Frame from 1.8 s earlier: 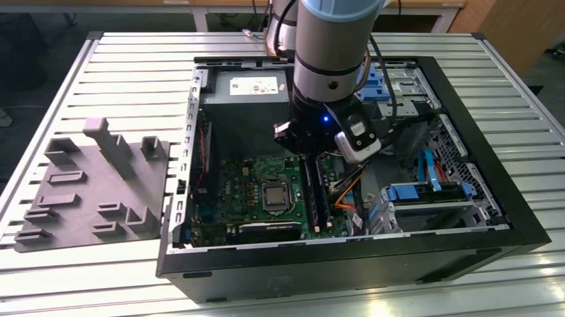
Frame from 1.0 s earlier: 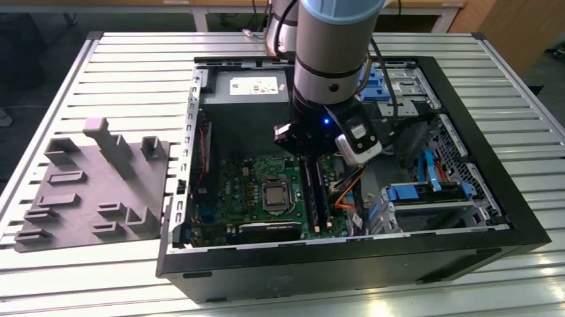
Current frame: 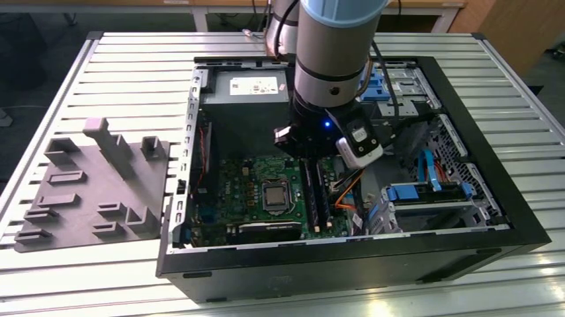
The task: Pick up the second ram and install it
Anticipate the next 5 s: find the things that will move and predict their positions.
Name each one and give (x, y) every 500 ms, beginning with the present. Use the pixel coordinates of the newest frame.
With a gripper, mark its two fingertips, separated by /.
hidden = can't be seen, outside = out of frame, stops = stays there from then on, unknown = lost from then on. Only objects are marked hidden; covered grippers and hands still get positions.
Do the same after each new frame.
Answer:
gripper: (312, 168)/(312, 168) (312, 169)/(312, 169) (313, 171)/(312, 171) (313, 172)/(313, 172) (313, 173)/(313, 173) (313, 175)/(313, 175) (314, 176)/(313, 176) (314, 177)/(313, 177) (314, 178)/(314, 178) stops

